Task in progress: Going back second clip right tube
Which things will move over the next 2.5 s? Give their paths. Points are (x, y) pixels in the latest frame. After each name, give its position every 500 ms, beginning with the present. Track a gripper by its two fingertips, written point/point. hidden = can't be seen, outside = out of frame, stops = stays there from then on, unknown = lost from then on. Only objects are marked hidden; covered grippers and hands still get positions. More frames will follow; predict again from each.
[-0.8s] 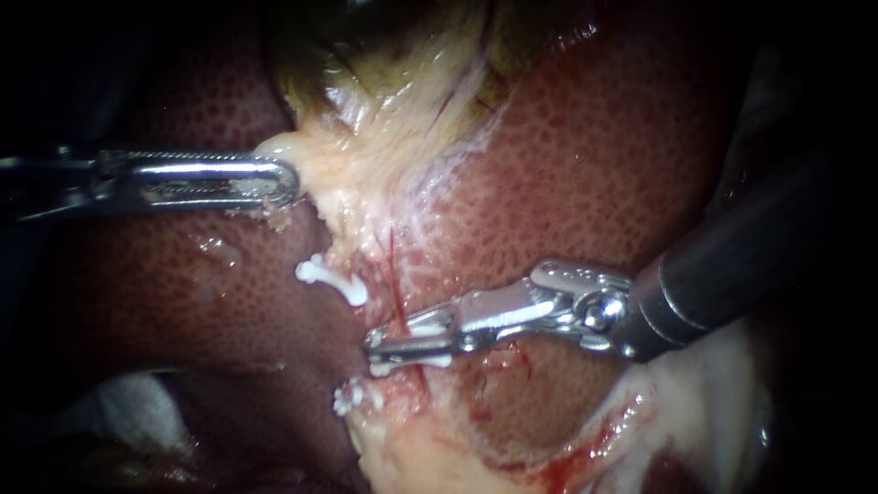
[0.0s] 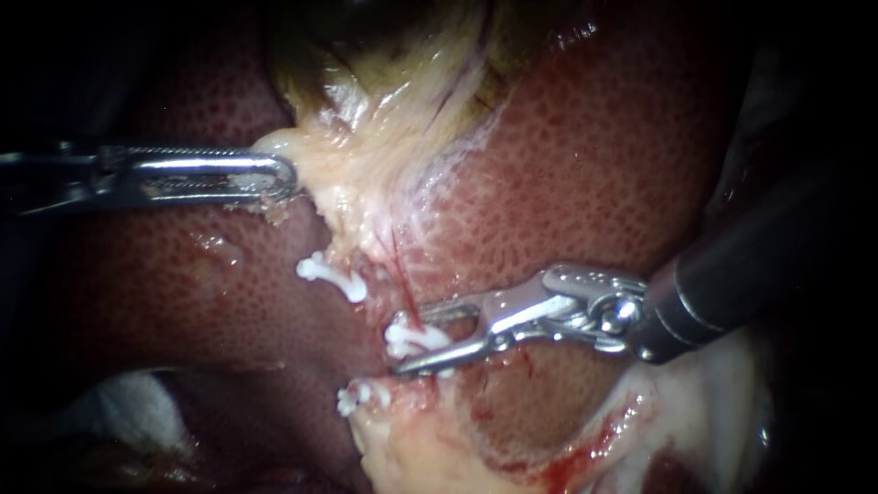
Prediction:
white surgical clip: (331, 276) (331, 276) (331, 276) (331, 276) (336, 276) (365, 277)
left gripper: (296, 178)/(292, 170) (296, 178)/(291, 169) (295, 177)/(291, 169) (295, 177)/(291, 169) (301, 181)/(297, 173) (331, 196)/(327, 188)
right gripper: (402, 317)/(394, 369) (421, 309)/(414, 367) (439, 302)/(434, 366) (464, 292)/(466, 361) (522, 246)/(534, 325) (531, 239)/(542, 317)

